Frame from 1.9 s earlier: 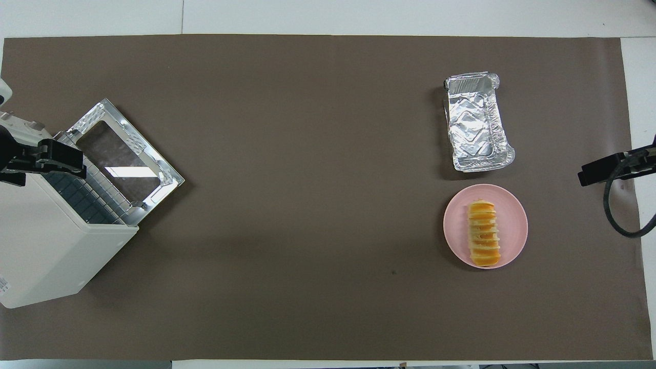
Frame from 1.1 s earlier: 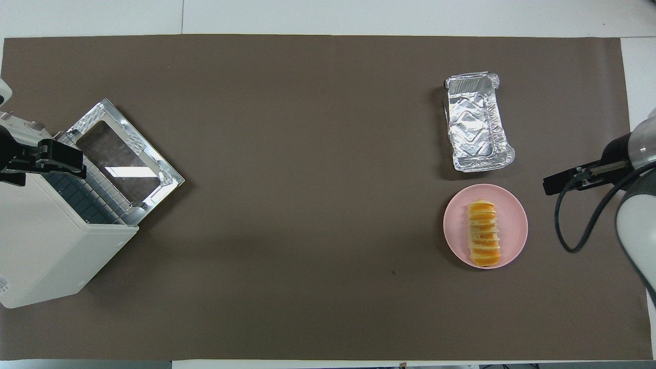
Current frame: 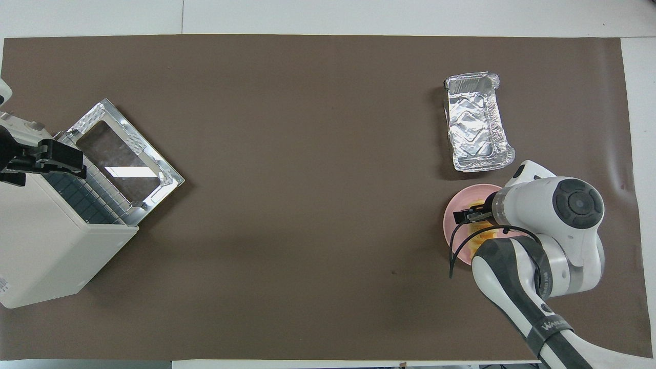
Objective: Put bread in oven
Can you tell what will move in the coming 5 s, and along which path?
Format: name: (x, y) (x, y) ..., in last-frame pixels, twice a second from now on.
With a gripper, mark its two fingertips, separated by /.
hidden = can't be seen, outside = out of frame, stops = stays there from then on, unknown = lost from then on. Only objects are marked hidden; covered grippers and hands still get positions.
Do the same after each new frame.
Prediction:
golden ridged bread: (484, 233) (483, 231) (504, 187) (478, 139) (472, 126) (468, 126) (467, 126) (467, 131) (415, 133) (315, 159) (284, 178)
aluminium foil tray: (478, 122) (478, 122) (478, 122) (478, 122) (479, 123) (479, 125) (479, 125) (477, 130) (425, 131) (321, 158) (288, 179)
robot's right gripper: (495, 207)/(461, 215) (483, 212)/(474, 214) (506, 154)/(502, 155) (480, 107)/(476, 108) (471, 99)/(465, 101) (511, 95)/(479, 102) (507, 95)/(477, 104) (491, 107)/(489, 108) (472, 108)/(471, 108) (329, 144)/(328, 144) (315, 167)/(314, 167)

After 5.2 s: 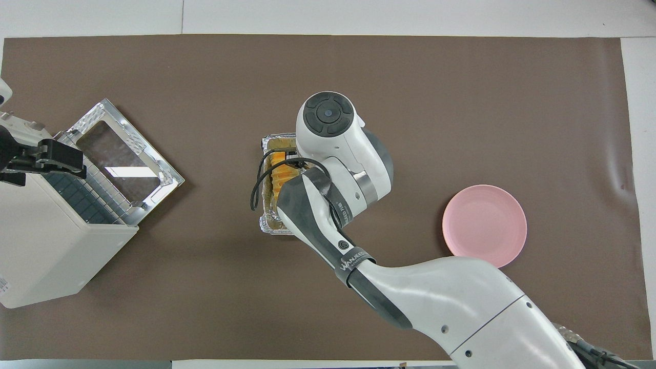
golden ridged bread: (286, 182) (286, 182) (286, 182) (286, 182) (286, 182) (286, 182) (250, 162) (148, 146) (87, 163) (64, 179) (63, 181)
aluminium foil tray: (290, 183) (290, 183) (290, 183) (290, 183) (290, 183) (292, 183) (253, 161) (146, 146) (83, 162) (62, 172) (58, 173)
robot's left gripper: (80, 171)/(22, 179) (89, 171)/(32, 177) (228, 155)/(179, 156) (325, 164)/(286, 166) (320, 183)/(304, 184) (317, 193)/(316, 193) (291, 168)/(290, 169) (183, 132)/(182, 133) (122, 142)/(121, 143) (96, 161)/(96, 162) (90, 164)/(89, 165)
robot's right gripper: (321, 167)/(311, 167) (420, 128)/(377, 126) (555, 109)/(504, 116) (617, 160)/(558, 168) (633, 177)/(574, 182) (632, 170)/(573, 175) stops

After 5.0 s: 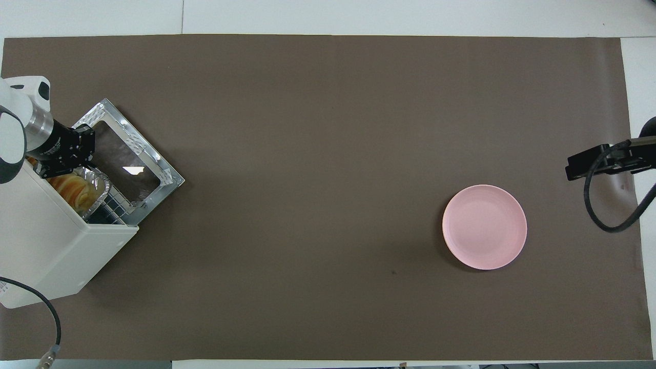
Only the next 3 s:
robot's left gripper: (90, 164)/(89, 165) (94, 153)/(79, 165) (91, 121)/(57, 150) (68, 147)/(18, 162) (85, 171)/(31, 175) (80, 179)/(24, 181) (86, 179)/(31, 180)

